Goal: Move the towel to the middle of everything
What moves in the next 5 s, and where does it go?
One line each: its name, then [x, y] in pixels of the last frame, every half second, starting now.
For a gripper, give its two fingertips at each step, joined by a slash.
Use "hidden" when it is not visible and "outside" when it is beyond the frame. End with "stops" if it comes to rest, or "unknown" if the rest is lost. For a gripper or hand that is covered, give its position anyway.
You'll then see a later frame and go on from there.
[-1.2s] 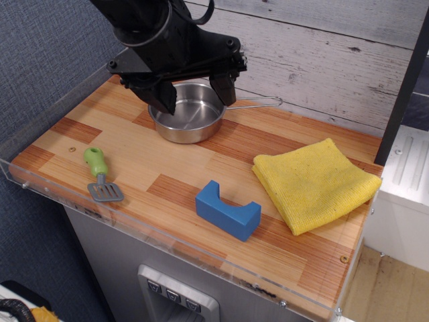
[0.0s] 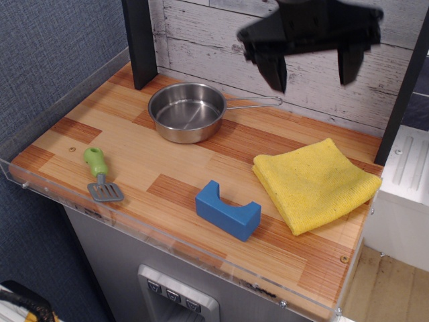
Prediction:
yellow folded towel: [314, 184] [314, 184] [314, 184] [314, 184] [314, 184] [314, 184] [314, 184] [305, 175] [290, 159] [251, 152] [207, 153]
steel pan with wire handle: [189, 113] [189, 113] [189, 113] [189, 113] [189, 113] [189, 113] [189, 113] [189, 113] [189, 113] [184, 109] [177, 102]
black robot gripper: [281, 93]/[346, 85] [286, 126]/[348, 123] [265, 143]/[324, 144] [224, 140]/[278, 143] [252, 157]/[307, 163] [275, 173]/[330, 182] [276, 188]/[329, 197] [269, 185]/[319, 193] [255, 170]/[303, 175] [217, 164]/[265, 166] [173, 166]/[221, 166]

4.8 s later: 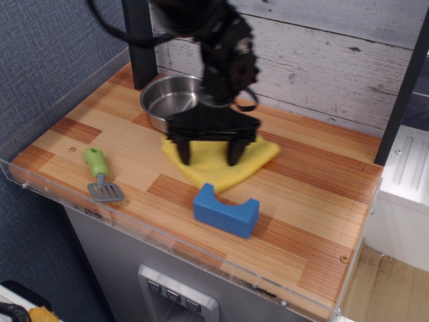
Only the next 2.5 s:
yellow folded towel: [219, 151] [194, 156] [189, 160] [185, 163] stops
black robot gripper: [185, 164]/[233, 165] [161, 167]/[209, 167] [161, 161]/[210, 162] [165, 148]/[217, 149] [186, 106]/[244, 103] [208, 63]/[271, 58]

